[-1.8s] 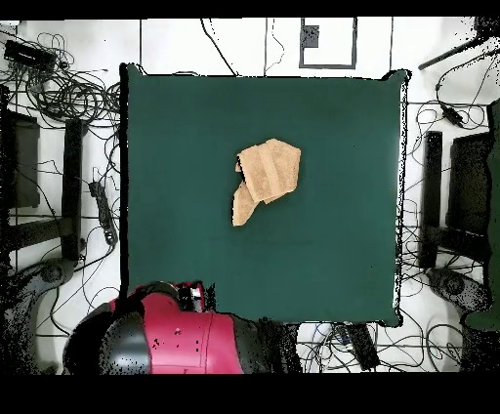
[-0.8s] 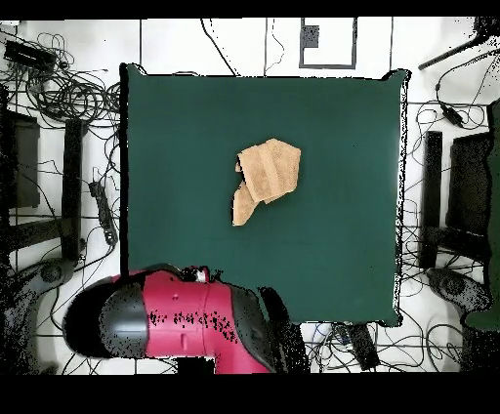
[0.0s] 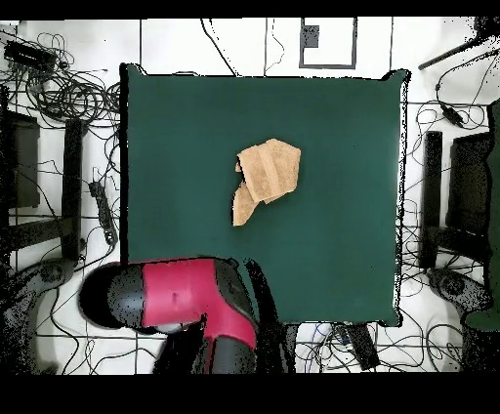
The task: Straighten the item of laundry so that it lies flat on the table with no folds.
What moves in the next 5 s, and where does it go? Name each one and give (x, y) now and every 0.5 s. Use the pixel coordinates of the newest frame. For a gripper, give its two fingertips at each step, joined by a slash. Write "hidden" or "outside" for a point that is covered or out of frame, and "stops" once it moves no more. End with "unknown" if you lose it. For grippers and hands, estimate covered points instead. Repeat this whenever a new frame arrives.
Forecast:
gripper: (198, 293)/(216, 291) (269, 266)/(285, 267) (282, 288)/(297, 285) (259, 285)/(273, 282) (223, 268)/(237, 265) (221, 260)/(235, 257) (223, 240)/(237, 239) (216, 222)/(232, 221) (225, 196)/(241, 195) (239, 191)/(253, 190) (239, 190)/(253, 189)

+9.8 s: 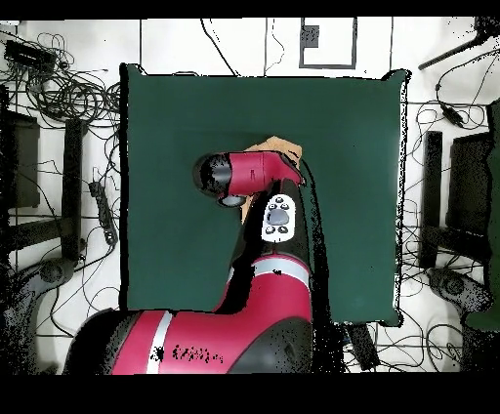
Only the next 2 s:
tan towel: (270, 175) (272, 173) (275, 172) (293, 170) (303, 169)
gripper: (244, 189)/(254, 188) (252, 188)/(252, 188) (253, 188)/(253, 188) (270, 184)/(271, 184) (281, 185)/(293, 186)

